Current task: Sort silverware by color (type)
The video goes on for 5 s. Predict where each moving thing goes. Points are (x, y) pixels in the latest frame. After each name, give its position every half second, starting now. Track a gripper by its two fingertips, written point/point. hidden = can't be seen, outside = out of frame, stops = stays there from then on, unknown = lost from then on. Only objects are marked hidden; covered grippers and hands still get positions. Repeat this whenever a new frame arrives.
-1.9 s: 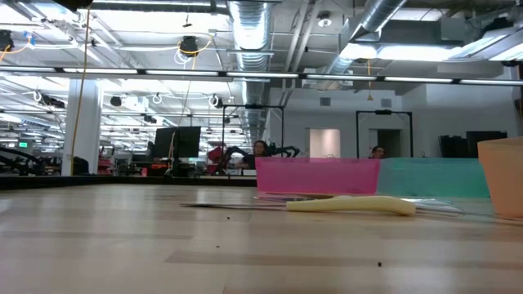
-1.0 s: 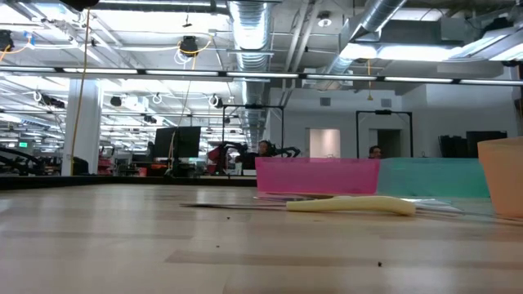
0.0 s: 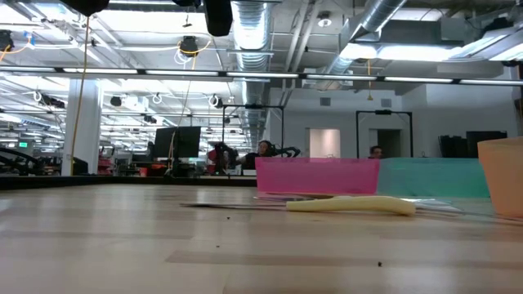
wooden utensil: hidden hidden hidden hidden hidden hidden hidden hidden (339, 43) (339, 88) (332, 144)
robot's right gripper: outside outside outside outside outside outside outside outside (362, 54)/(361, 54) (335, 85)/(336, 85) (327, 142)/(328, 142)

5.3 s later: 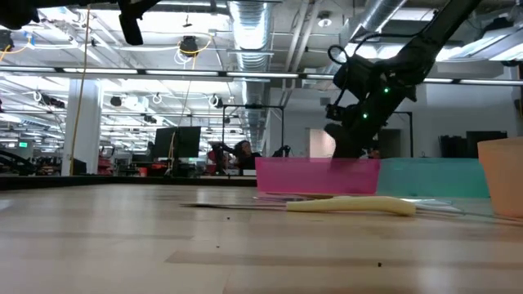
robot's left gripper: outside outside outside (179, 14)/outside (178, 24)/(172, 2) (199, 27)/(190, 3) (257, 54)/(255, 37) outside outside outside outside
robot's right gripper: (329, 167)/(330, 167) (330, 176)/(332, 176) (322, 166)/(326, 166) (305, 116)/(312, 121) (382, 11)/(385, 27) outside/(421, 8) (375, 49)/(383, 67) (357, 149)/(365, 152) (397, 184)/(401, 181) (407, 214)/(408, 207) (410, 228)/(410, 225)

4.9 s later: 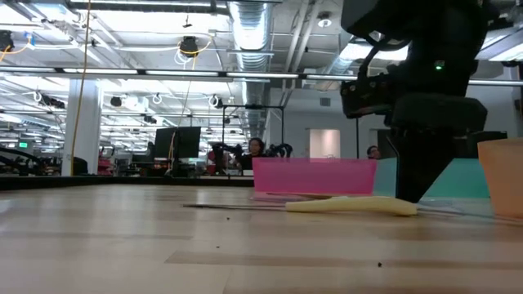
yellow-handled knife: (324, 205) (334, 208) stops
white-handled knife: (378, 203) (380, 203) (373, 168) (365, 113) (373, 96) (391, 102) (411, 112) (418, 128) (424, 151) (431, 167) hidden
robot's right gripper: (411, 229)/(410, 225) (402, 221)/(401, 220) (384, 173)/(384, 173) (387, 111)/(388, 112) (395, 94)/(398, 96) (413, 107)/(416, 107) (430, 108)/(434, 109) (424, 138)/(427, 138) (428, 144)/(432, 144) (442, 163)/(445, 162) (441, 167)/(446, 166)

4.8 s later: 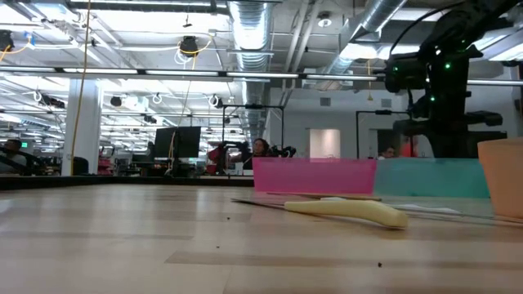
robot's right gripper: (441, 164)/(445, 164) (445, 181)/(450, 179) (447, 191)/(456, 188) (429, 175)/(444, 172) (413, 130)/(427, 133) (393, 66)/(399, 82) (375, 28)/(376, 51) (314, 56)/(321, 79) (269, 124)/(285, 127) (305, 201)/(324, 198) (320, 233)/(332, 232)

